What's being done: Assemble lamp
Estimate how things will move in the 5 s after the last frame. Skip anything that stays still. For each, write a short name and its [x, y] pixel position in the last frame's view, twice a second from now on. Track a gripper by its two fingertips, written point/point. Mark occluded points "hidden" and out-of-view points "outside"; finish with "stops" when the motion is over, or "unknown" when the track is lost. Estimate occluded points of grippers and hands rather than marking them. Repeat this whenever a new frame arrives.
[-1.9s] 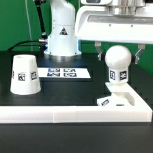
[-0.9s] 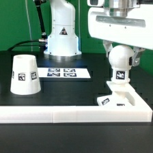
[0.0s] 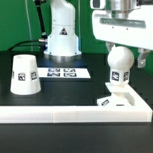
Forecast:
gripper: [115, 61]/[138, 66] [112, 63]/[141, 65] [111, 65]/[140, 62] [113, 67]/[136, 62] [119, 69]/[127, 63] [129, 70]/[123, 63] [128, 69]/[120, 64] [121, 69]/[121, 64] [116, 68]/[131, 65] [112, 67]/[133, 66] [106, 66]/[131, 67]

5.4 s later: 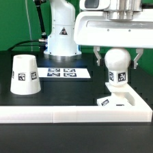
white lamp bulb: [118, 67] [119, 67] [120, 68] [121, 68] stops
gripper: [104, 66]/[130, 68] [106, 65]/[129, 69] [112, 65]/[127, 72] [109, 65]/[132, 70] [108, 64]/[138, 66] [108, 68]/[138, 65] [112, 69]/[134, 64] [113, 70]/[126, 64] [123, 71]/[122, 64] [128, 71]/[119, 64] [124, 71]/[117, 65]

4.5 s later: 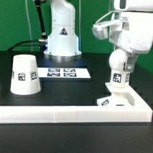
gripper: [128, 71]/[119, 64] [124, 71]/[117, 65] [117, 70]/[121, 66] [114, 70]/[128, 66] [109, 68]/[131, 67] [107, 68]/[132, 68] [108, 66]/[133, 69] [112, 65]/[132, 70] [110, 63]/[138, 65] [108, 63]/[139, 63] [112, 65]/[137, 62]

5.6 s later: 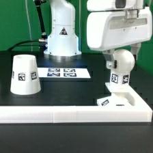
white lamp bulb: [121, 69] [121, 69] [121, 69] [120, 69] [117, 69] [115, 69] [116, 68] [118, 68] [118, 68] [118, 67] [116, 67]
white lamp base: [118, 99] [118, 99] [118, 99] [118, 99] [114, 99] [113, 99] [113, 99] [117, 99] [115, 98] [113, 98] [111, 98]
gripper: [114, 68]/[130, 62] [126, 69]/[125, 64] [129, 70]/[119, 64] [127, 70]/[117, 65] [118, 70]/[116, 65] [113, 69]/[119, 65] [109, 68]/[124, 66] [107, 68]/[130, 66] [106, 67]/[131, 67] [107, 65]/[128, 69] [111, 63]/[126, 69]

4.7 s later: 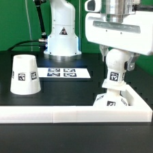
white lamp bulb: [117, 67] [115, 67] [114, 67] stops
gripper: [109, 63]/[127, 69] [110, 63]/[127, 69] [112, 57]/[133, 63] [112, 53]/[134, 57] [102, 58]/[128, 61] [93, 59]/[119, 62] [68, 57]/[94, 58] [53, 56]/[79, 58] [25, 53]/[50, 54] [26, 55]/[51, 57] [27, 62]/[51, 63]

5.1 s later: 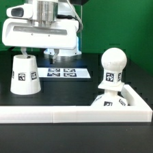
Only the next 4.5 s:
white lamp bulb: [113, 67] [113, 67] [113, 67] [113, 67] [113, 67] [113, 67] [113, 67] [113, 67] [112, 67] [110, 67]
white conical lampshade: [25, 75] [29, 74] [44, 64] [66, 49] [70, 42] [84, 33] [104, 24] [116, 29] [114, 41] [111, 49]
gripper: [27, 62]/[51, 64] [38, 65]/[41, 65] [55, 64]/[56, 65] [80, 39]/[81, 39] [82, 33]/[84, 33] [96, 24]/[98, 24] [118, 9]/[119, 9] [132, 22]/[134, 22] [130, 25]/[132, 25] [122, 41]/[124, 41]

